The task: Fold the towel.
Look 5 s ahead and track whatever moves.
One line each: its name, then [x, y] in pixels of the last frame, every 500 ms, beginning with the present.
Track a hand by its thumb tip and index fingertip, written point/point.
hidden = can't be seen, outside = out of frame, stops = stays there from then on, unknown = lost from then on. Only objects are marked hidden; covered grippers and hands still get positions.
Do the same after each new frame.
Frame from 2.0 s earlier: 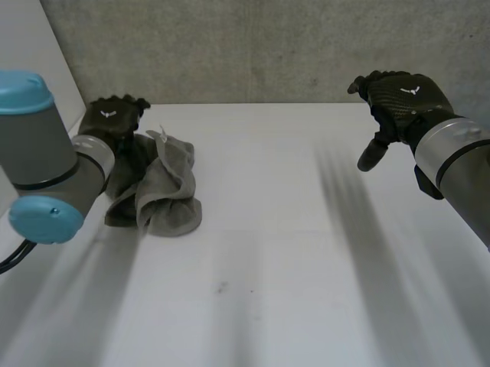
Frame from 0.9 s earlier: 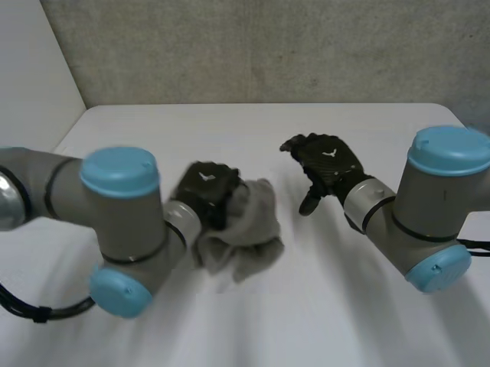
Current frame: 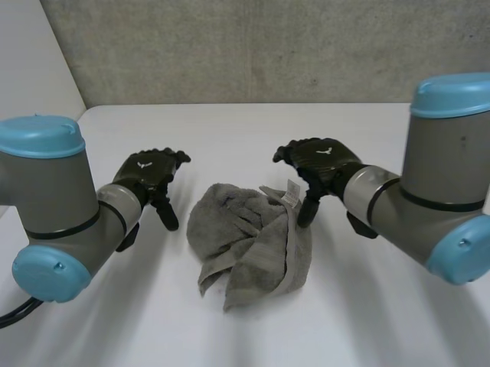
gray towel: [251, 242] [251, 242] [253, 243] [262, 198] [258, 206] [241, 164] [258, 194] [264, 205] [253, 197] [247, 192] [252, 194]
left hand: [173, 226]/[188, 159] [184, 288]/[194, 222] [207, 284]/[217, 243] [176, 200]/[184, 178] [132, 162]/[140, 144] [131, 104]/[138, 89] [139, 187]/[146, 172] [136, 190]/[144, 174] [113, 150]/[120, 131] [103, 128]/[111, 110] [103, 151]/[112, 133]
right hand: [303, 223]/[276, 159] [311, 238]/[264, 186] [300, 246]/[263, 206] [334, 181]/[309, 155] [367, 180]/[345, 161] [356, 105]/[342, 83] [347, 188]/[329, 165] [353, 224]/[323, 178] [305, 263]/[273, 225] [316, 256]/[292, 220] [370, 233]/[354, 196]

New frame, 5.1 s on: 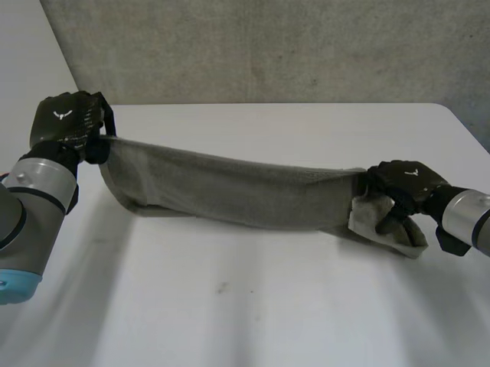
gray towel: [253, 194] [260, 204] [259, 209] [253, 207] [243, 183] [229, 145] [216, 107] [236, 156] [246, 185] stops
left hand: [103, 155]/[112, 138] [112, 161]/[120, 143] [111, 159]/[120, 141] [108, 158]/[117, 140] [100, 137]/[109, 119] [90, 103]/[99, 84] [81, 69]/[88, 48] [104, 143]/[112, 127] [105, 169]/[114, 154] [90, 160]/[98, 143] [81, 159]/[89, 143]
right hand: [381, 229]/[366, 191] [372, 210]/[360, 193] [347, 236]/[332, 176] [340, 234]/[331, 200] [339, 205]/[329, 182] [342, 159]/[326, 134] [345, 112]/[323, 86] [343, 180]/[323, 163] [356, 229]/[340, 209] [362, 230]/[346, 202] [358, 238]/[350, 201]

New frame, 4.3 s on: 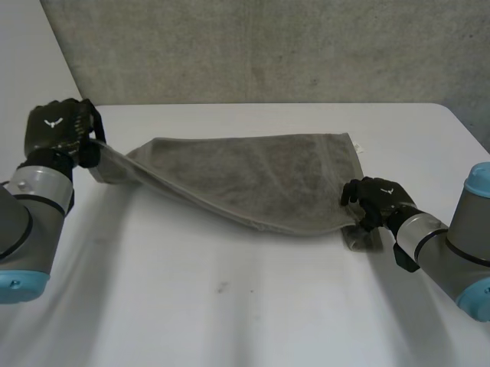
gray towel: [245, 181] [244, 182] [244, 182] [243, 182] [241, 181] [247, 188] [255, 202] [254, 204] [252, 203] stops
left hand: [93, 160]/[102, 143] [84, 159]/[93, 143] [76, 159]/[83, 142] [72, 159]/[80, 143] [73, 160]/[80, 145] [79, 191]/[90, 175] [77, 231]/[92, 210] [81, 218]/[95, 198] [86, 199]/[99, 183] [88, 200]/[100, 184] [90, 202]/[101, 186]
right hand: [363, 227]/[345, 202] [360, 235]/[349, 202] [357, 242]/[353, 201] [360, 240]/[357, 204] [368, 231]/[361, 210] [405, 215]/[390, 195] [430, 241]/[397, 198] [415, 261]/[382, 215] [395, 260]/[367, 221] [390, 257]/[363, 213] [381, 227]/[358, 206]

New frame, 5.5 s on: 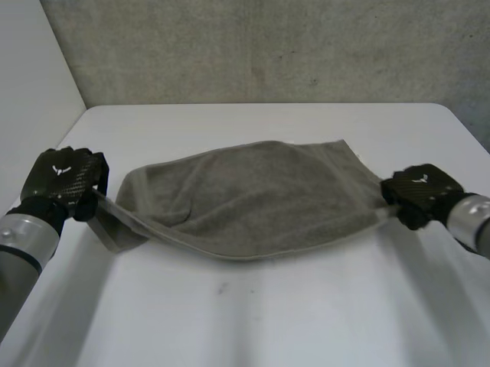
gray towel: [245, 200] [273, 218] [282, 217] [279, 210] [278, 210] [276, 210] [317, 215] [319, 219] [273, 219] [274, 219] [268, 216]
left hand: [90, 211]/[101, 195] [86, 219]/[101, 199] [124, 184]/[135, 167] [135, 180]/[142, 151] [134, 194]/[139, 145] [134, 208]/[137, 139] [134, 213]/[136, 139] [133, 214]/[135, 140] [133, 213]/[135, 139] [141, 216]/[145, 141] [150, 213]/[155, 135]
right hand: [407, 222]/[389, 200] [442, 240]/[418, 219] [421, 209]/[403, 192] [416, 208]/[400, 184] [419, 229]/[402, 196] [421, 250]/[405, 209] outside outside [250, 223]/[227, 194] [322, 229]/[295, 192] [290, 237]/[274, 211]

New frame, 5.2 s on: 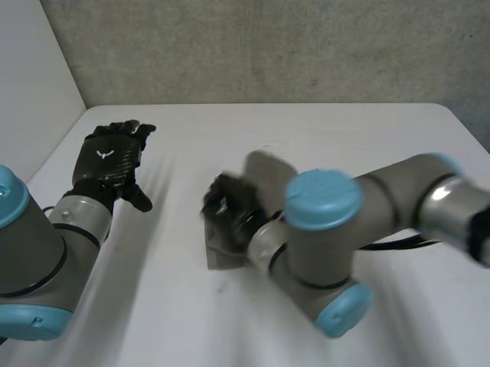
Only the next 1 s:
left hand: [147, 206]/[152, 128] [170, 180]/[175, 99] [237, 214]/[242, 147]
right hand: [222, 237]/[207, 213] [279, 203]/[249, 134] [308, 227]/[288, 168]

